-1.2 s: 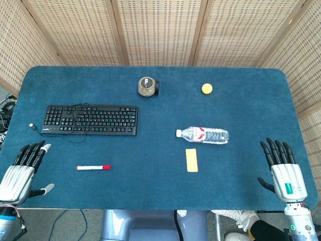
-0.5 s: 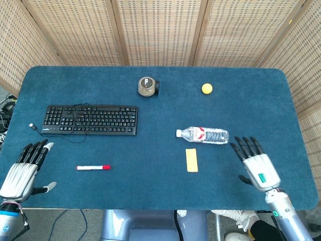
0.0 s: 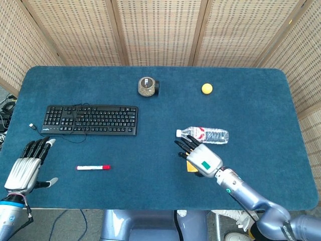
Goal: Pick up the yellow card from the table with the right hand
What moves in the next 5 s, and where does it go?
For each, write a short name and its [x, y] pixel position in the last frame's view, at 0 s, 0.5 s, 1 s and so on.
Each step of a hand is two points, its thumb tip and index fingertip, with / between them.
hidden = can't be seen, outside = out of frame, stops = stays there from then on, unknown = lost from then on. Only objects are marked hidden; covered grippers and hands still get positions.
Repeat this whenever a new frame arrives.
right robot hand: [194, 172]/[180, 154] [182, 170]/[168, 156] [187, 169]/[175, 159] [191, 169]/[179, 158] [190, 167]/[178, 156] [189, 165]/[176, 150] [193, 170]/[180, 156] [193, 170]/[183, 160] [192, 168]/[183, 159] [191, 167]/[185, 160] [191, 166]/[187, 161]

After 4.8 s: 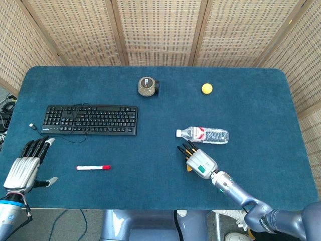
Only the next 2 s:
yellow card: [192, 160] [191, 159] [188, 148] [172, 145] [143, 167]
right robot hand: [191, 166]/[187, 161] [191, 165]/[187, 161] [189, 147]/[185, 143] [177, 145]/[174, 141] [152, 163]/[151, 160]

